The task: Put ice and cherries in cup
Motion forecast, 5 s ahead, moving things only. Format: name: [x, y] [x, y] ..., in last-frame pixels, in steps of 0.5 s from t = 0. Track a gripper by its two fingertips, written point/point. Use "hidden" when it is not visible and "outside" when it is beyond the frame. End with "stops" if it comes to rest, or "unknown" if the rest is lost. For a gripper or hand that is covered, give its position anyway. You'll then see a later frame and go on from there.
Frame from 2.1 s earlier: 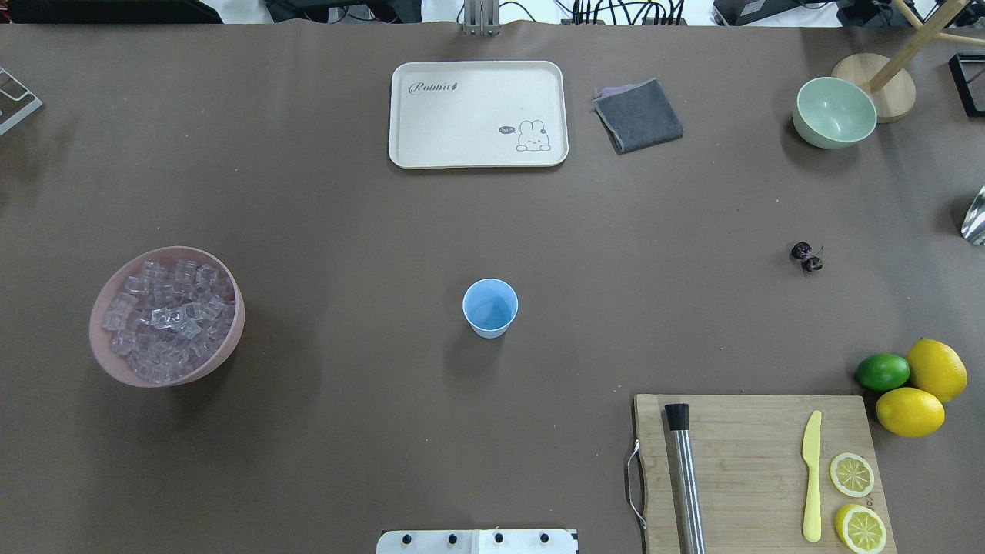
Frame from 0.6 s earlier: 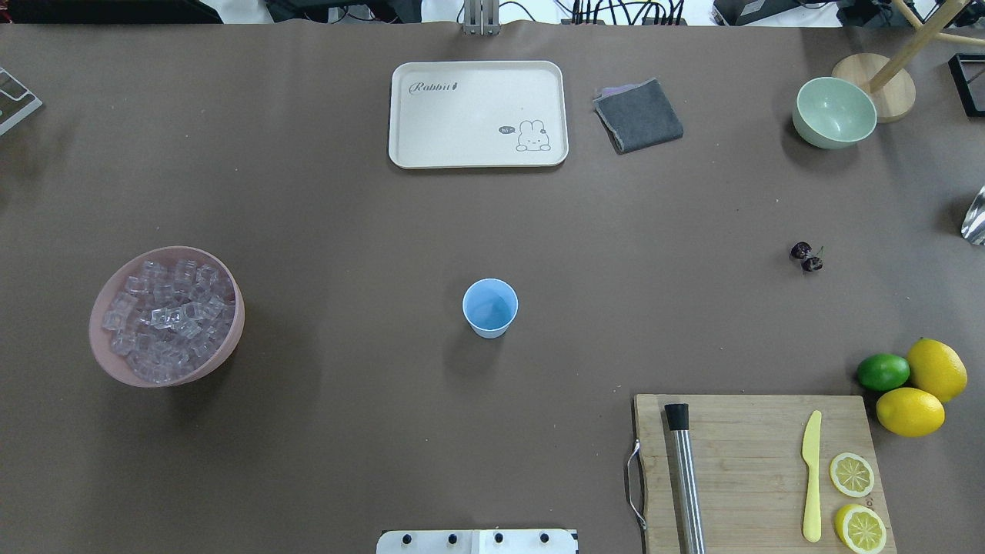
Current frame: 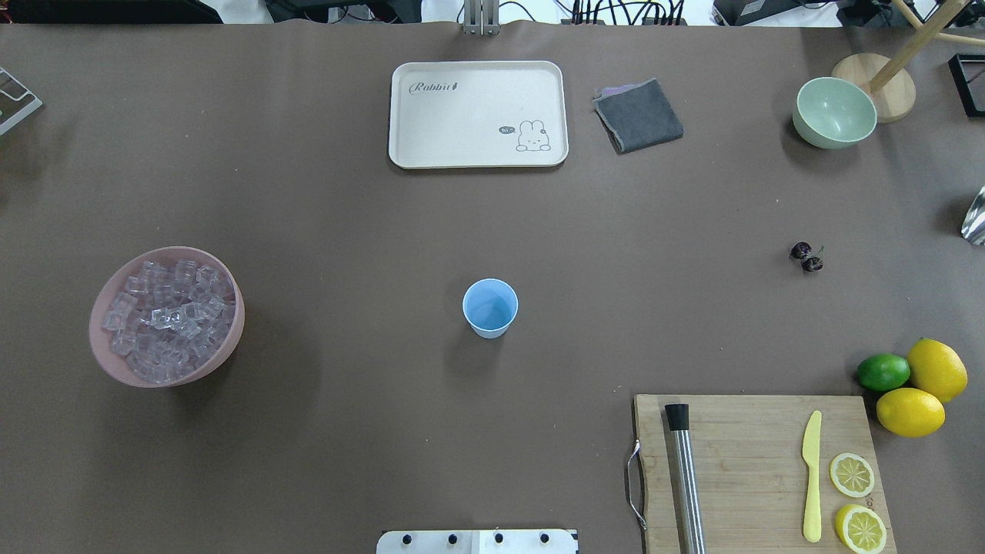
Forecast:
robot's left gripper: outside [26, 227]/[86, 249] [100, 264]/[159, 286] [142, 303]/[190, 323] [151, 311]/[190, 337] [154, 312]/[190, 337] [164, 312]/[198, 336] [168, 313]/[198, 334] [172, 316]/[194, 331] [183, 323]/[194, 331] [190, 320]/[202, 327]

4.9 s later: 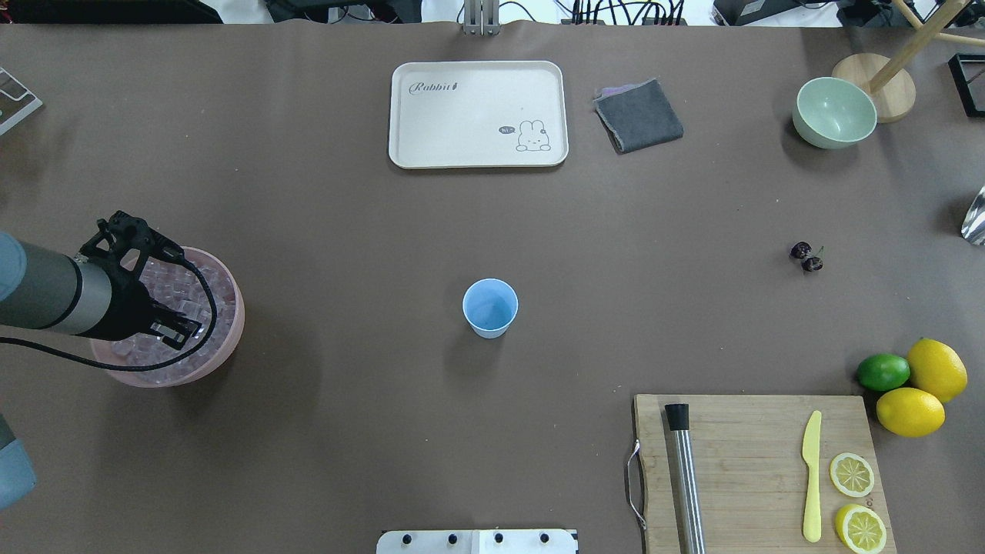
clear ice cube: [189, 334] [258, 301] [386, 285] [487, 279] [519, 283] [505, 301] [492, 316] stops
robot's left gripper: [187, 322]/[198, 329] [239, 295]/[251, 301] [374, 281]/[387, 284] [472, 279]/[486, 281] [495, 277]/[510, 279] [489, 278]/[504, 280] [436, 281]/[478, 289] [306, 269]/[345, 286] [182, 279]/[215, 307] [160, 293]/[193, 322] [159, 298]/[189, 323]

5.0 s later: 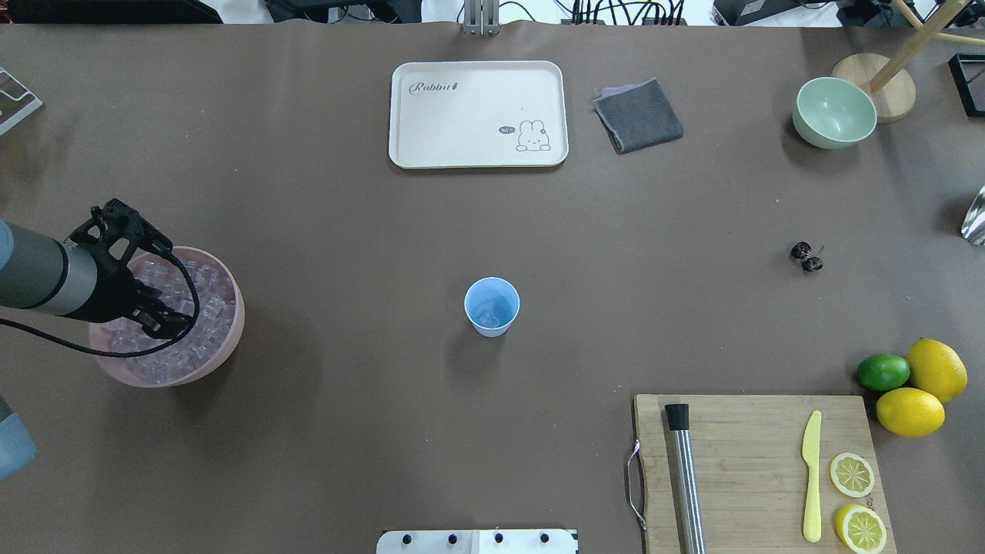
clear ice cube: hidden hidden [177, 326] [174, 325] [182, 313] [264, 286] [371, 282] [450, 287] [510, 294] [491, 309] [491, 309]
robot's left gripper: [159, 298]/[189, 323] [160, 300]/[188, 323] [162, 302]/[188, 323] [170, 310]/[182, 319] [170, 299]/[182, 308] [251, 266]/[264, 272] [402, 279]/[417, 283] [481, 289]/[498, 291] [486, 287]/[502, 290] [471, 281]/[512, 287] [359, 257]/[400, 270]

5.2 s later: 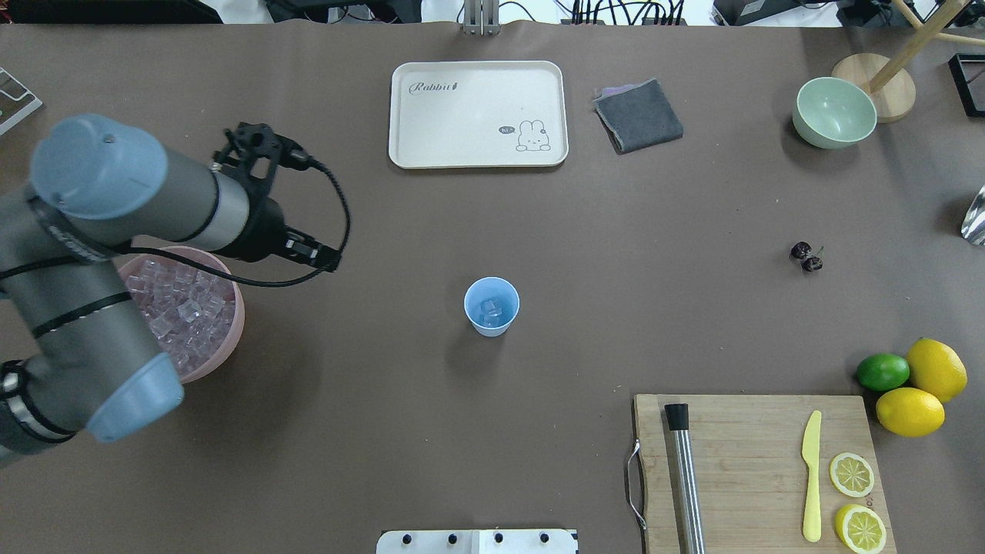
robot's left gripper: [302, 247]/[341, 264] [150, 269]/[186, 293] [119, 286]/[155, 309] [140, 300]/[177, 317] [136, 303]/[177, 320] [135, 310]/[177, 328] [143, 310]/[183, 328] [145, 310]/[184, 328] [152, 318]/[187, 334] [154, 322]/[180, 334] [160, 318]/[170, 323]

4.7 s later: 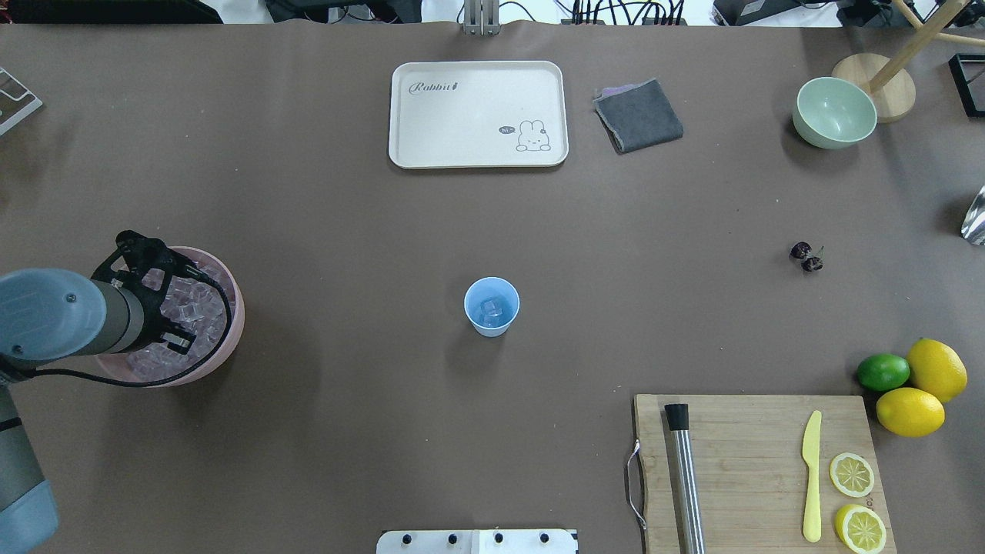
clear ice cube: hidden hidden hidden [178, 340] [178, 340] [178, 340] [178, 340] [176, 328] [202, 298] [318, 281] [401, 277]
robot's left gripper: [153, 319]/[177, 330] [168, 319]/[168, 319] [174, 314]/[186, 319] [154, 308]/[194, 326] [148, 314]/[180, 328] [146, 315]/[180, 330] [148, 317]/[176, 330] [150, 311]/[167, 318] [185, 288]/[203, 295] [320, 272]/[338, 277] [411, 255]/[429, 257]
robot's right gripper: outside outside outside outside outside outside outside outside outside outside [887, 234]/[937, 221]

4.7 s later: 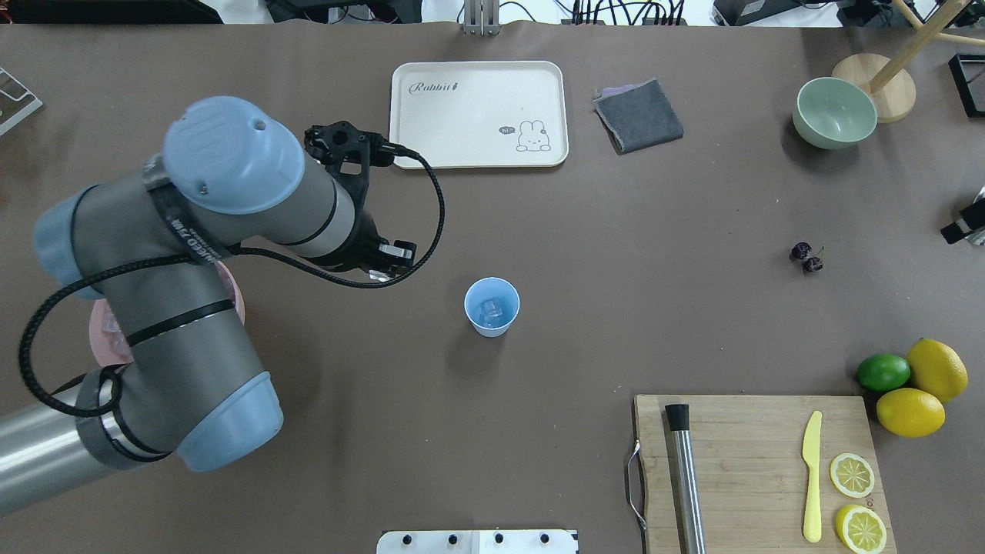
clear ice cube: [379, 274] [422, 279] [466, 285] [494, 288] [502, 290] [499, 302] [496, 314] stops
pair of dark cherries: [806, 257] [806, 257] [806, 257] [806, 257] [806, 257] [806, 257] [806, 258] [796, 253] [721, 247] [598, 265] [509, 298]
robot's left gripper: [373, 266]/[391, 269] [438, 255]/[455, 256] [470, 277]/[489, 278] [486, 280]/[503, 281] [488, 282]/[506, 283] [481, 284]/[512, 285] [472, 283]/[520, 286] [466, 280]/[513, 282] [372, 269]/[416, 277] [253, 260]/[297, 274] [213, 256]/[257, 272]
robot's right gripper: [947, 241]/outside [855, 241]/[905, 225] [834, 255]/[883, 237] [827, 265]/[875, 245] [817, 271]/[864, 250] [806, 265]/[847, 244] [804, 264]/[837, 247] [813, 255]/[814, 254] [744, 236]/[745, 236] [595, 260]/[596, 260] [502, 292]/[503, 292]

